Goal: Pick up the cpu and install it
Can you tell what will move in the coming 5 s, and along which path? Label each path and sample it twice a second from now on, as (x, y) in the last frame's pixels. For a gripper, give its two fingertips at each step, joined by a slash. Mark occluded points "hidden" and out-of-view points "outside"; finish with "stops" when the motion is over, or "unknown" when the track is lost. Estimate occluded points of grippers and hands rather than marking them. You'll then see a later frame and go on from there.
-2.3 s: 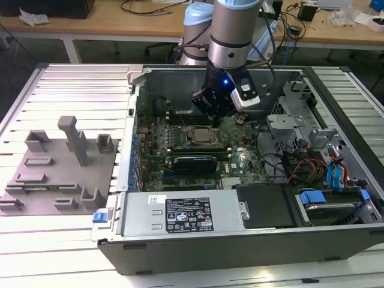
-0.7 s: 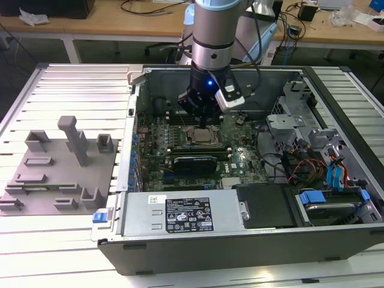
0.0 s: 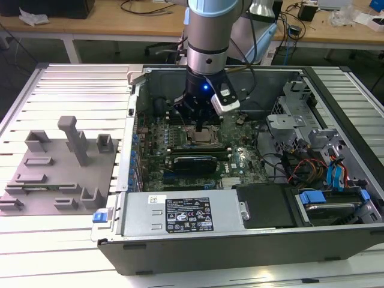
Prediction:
gripper: (198, 131)/(198, 131) (195, 132)/(195, 132) (192, 135)/(192, 135) (191, 136)/(191, 136) stops

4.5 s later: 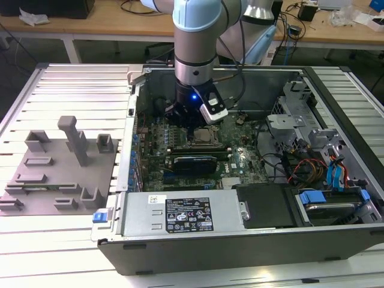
gripper: (190, 137)/(190, 137) (190, 137)/(190, 137) (189, 138)/(189, 138) (187, 138)/(187, 138) (187, 137)/(187, 137) (187, 133)/(187, 133) (192, 132)/(192, 132) (199, 132)/(199, 132) (203, 132)/(203, 132) (204, 130)/(204, 130) (204, 126)/(204, 126)

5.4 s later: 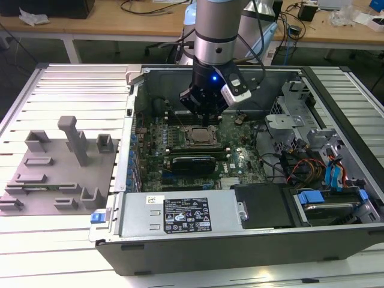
gripper: (204, 125)/(204, 125) (204, 125)/(204, 125) (204, 125)/(204, 125) (204, 125)/(204, 125) (201, 125)/(201, 125) (191, 125)/(191, 125) (182, 125)/(182, 125) (176, 125)/(176, 125) (172, 124)/(172, 124) (171, 121)/(171, 121) (170, 120)/(169, 120)

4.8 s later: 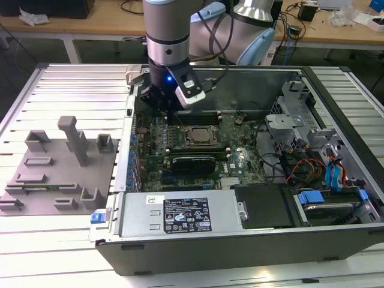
metal CPU socket lever: (179, 118) (179, 117) (179, 117) (179, 117) (179, 117) (181, 116) (184, 116) (191, 118) (197, 121) stops
gripper: (171, 121)/(170, 121) (169, 119)/(168, 119) (168, 117)/(168, 117) (168, 114)/(167, 114) (169, 113)/(168, 113) (174, 113)/(173, 113) (179, 113)/(178, 113) (183, 113)/(183, 113) (184, 113)/(184, 113) stops

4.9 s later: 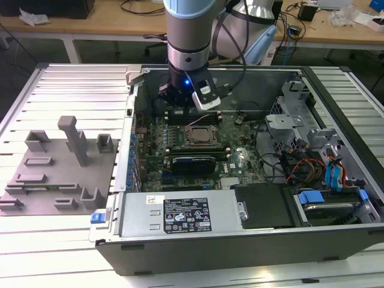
gripper: (186, 115)/(186, 115) (188, 116)/(188, 116) (191, 117)/(191, 117) (194, 118)/(194, 118) (195, 119)/(195, 119) (196, 120)/(195, 120) (197, 120)/(197, 120) stops

